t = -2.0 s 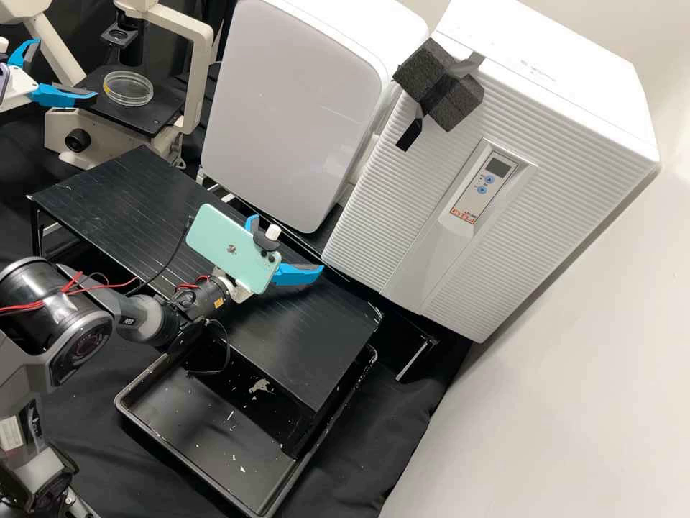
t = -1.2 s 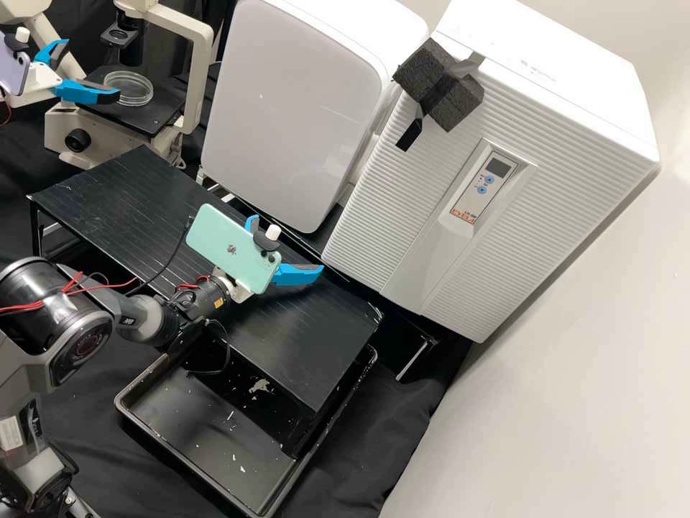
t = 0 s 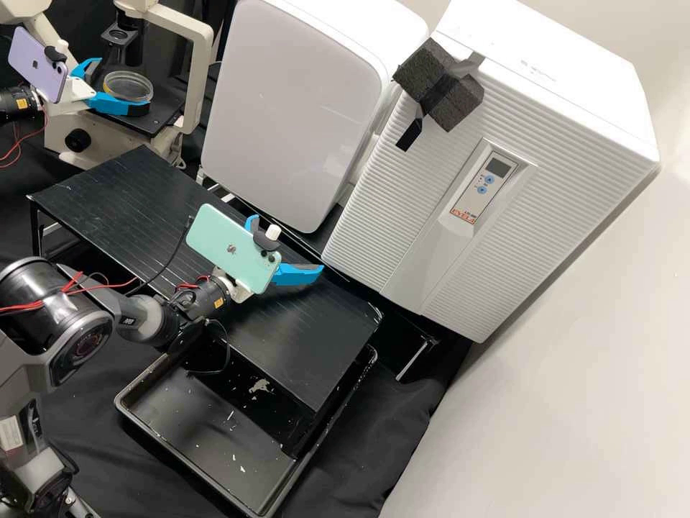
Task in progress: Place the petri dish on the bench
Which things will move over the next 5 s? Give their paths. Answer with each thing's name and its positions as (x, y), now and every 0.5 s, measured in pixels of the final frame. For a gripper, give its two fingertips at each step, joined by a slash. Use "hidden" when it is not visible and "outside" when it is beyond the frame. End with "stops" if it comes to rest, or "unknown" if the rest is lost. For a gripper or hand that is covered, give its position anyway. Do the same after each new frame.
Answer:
clear petri dish: (128, 88) (128, 88) (128, 88) (128, 88) (129, 89) (132, 90) (131, 91) (126, 97) (127, 107) (150, 140) (169, 179)
left gripper: (103, 58)/(151, 104) (106, 59)/(155, 106) (110, 60)/(157, 108) (111, 61)/(157, 108) (115, 63)/(155, 106) (120, 65)/(152, 100) (119, 66)/(151, 100) (114, 72)/(146, 106) (117, 82)/(145, 118) (148, 113)/(162, 155) (175, 150)/(172, 199)

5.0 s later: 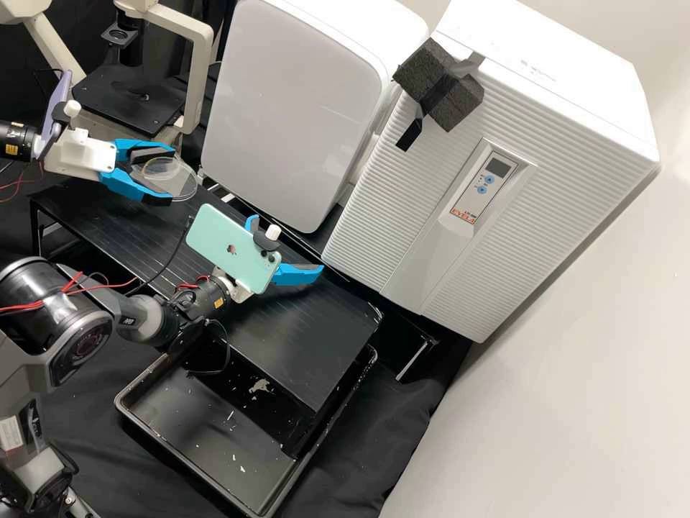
clear petri dish: (169, 179) (161, 163) (154, 156) stops
left gripper: (175, 150)/(172, 199) (162, 130)/(168, 178) (151, 120)/(163, 162) (152, 124)/(164, 163) (152, 123)/(165, 161) (155, 122)/(169, 158) (160, 121)/(174, 155) (164, 120)/(179, 152) (161, 127)/(175, 163) (155, 126)/(168, 166) (154, 126)/(167, 166)

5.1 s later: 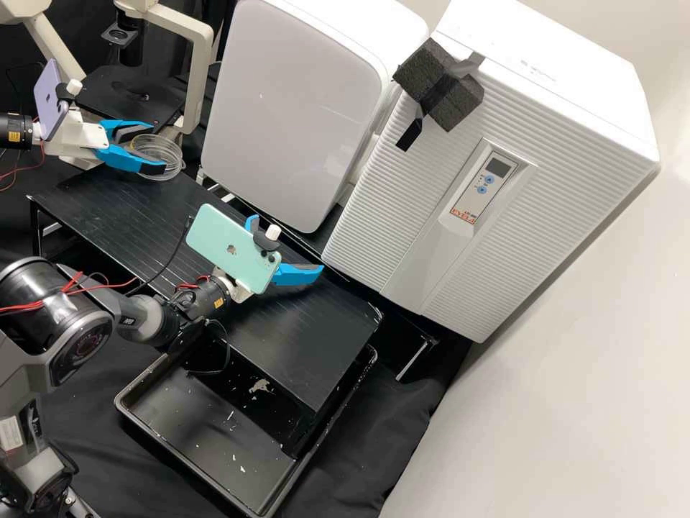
left gripper: (154, 126)/(167, 166) (158, 129)/(170, 168) (156, 131)/(168, 169) (154, 132)/(167, 170) (151, 131)/(164, 170) (146, 122)/(161, 166) (141, 113)/(158, 163) (138, 108)/(156, 162) (145, 121)/(159, 176) (151, 137)/(162, 191) (152, 138)/(163, 192)

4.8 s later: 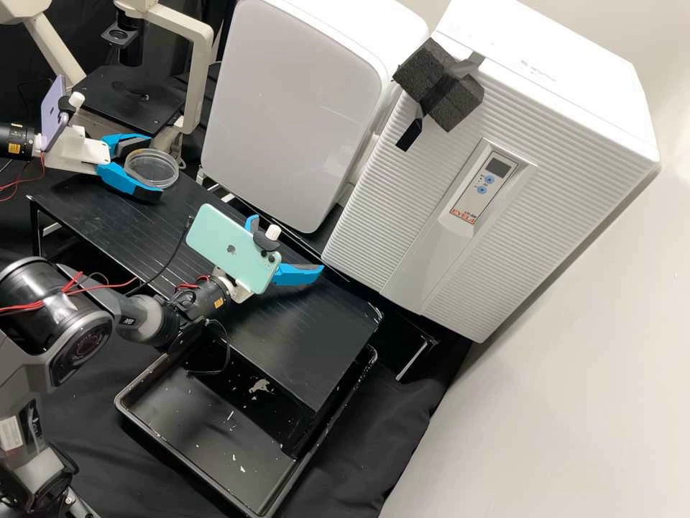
clear petri dish: (152, 168) (152, 168) (152, 168) (152, 168) (153, 167) (152, 166) (156, 169) (166, 180) (179, 198) (192, 219) (198, 230)
left gripper: (152, 138)/(163, 192) (152, 138)/(163, 192) (152, 137)/(163, 192) (152, 137)/(163, 192) (155, 139)/(165, 188) (155, 140)/(164, 185) (161, 144)/(166, 189) (176, 154)/(171, 201) (190, 172)/(183, 219) (203, 193)/(195, 238) (210, 205)/(202, 249)

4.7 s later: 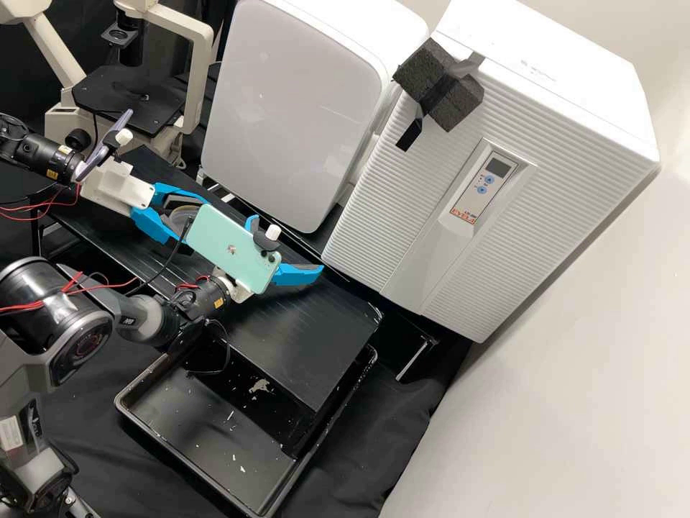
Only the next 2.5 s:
left gripper: (208, 202)/(201, 246) (211, 207)/(203, 251) (213, 213)/(206, 257) (209, 202)/(198, 254) (199, 182)/(182, 246) (193, 169)/(172, 241)

